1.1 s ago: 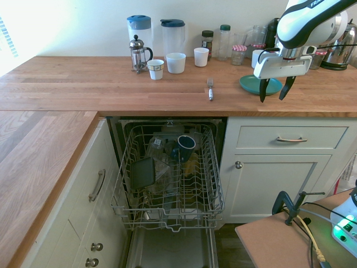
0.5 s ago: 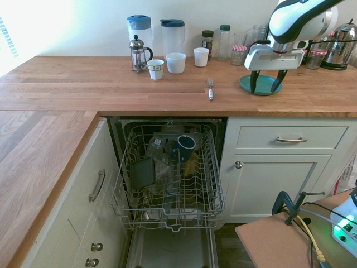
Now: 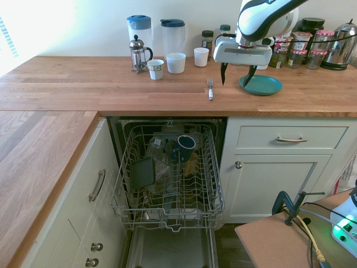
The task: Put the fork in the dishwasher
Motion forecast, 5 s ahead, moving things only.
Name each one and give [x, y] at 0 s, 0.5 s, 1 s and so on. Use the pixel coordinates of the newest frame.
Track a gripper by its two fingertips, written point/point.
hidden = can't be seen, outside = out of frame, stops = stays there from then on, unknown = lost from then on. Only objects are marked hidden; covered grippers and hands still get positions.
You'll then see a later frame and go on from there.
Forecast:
white-handled fork: [210, 89] [210, 89] [210, 89] [210, 89] [210, 89] [210, 89] [210, 88] [210, 87] [206, 90] [200, 110] [196, 143]
robot gripper: [223, 85]/[243, 88] [213, 82]/[233, 86] [201, 87]/[220, 89] [200, 89]/[218, 92] [201, 91]/[215, 93] [204, 91]/[212, 92] [207, 91]/[212, 91] [208, 90]/[211, 90] [204, 94]/[208, 94] [198, 114]/[202, 114] [194, 144]/[199, 144]

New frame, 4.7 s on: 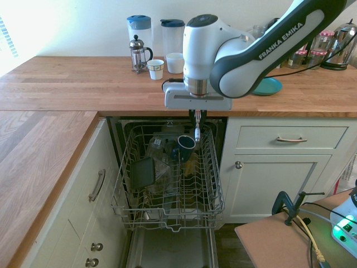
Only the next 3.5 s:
white-handled fork: [197, 126] [195, 158] [194, 169] [193, 179] [191, 188] [187, 193] [186, 192] [185, 190]
robot gripper: [195, 129]/[200, 129] [193, 158]/[198, 158] [192, 168]/[197, 168] [191, 178]/[195, 177] [189, 186]/[194, 186] [182, 187]/[195, 186] [178, 178]/[198, 176] [181, 159]/[203, 158]

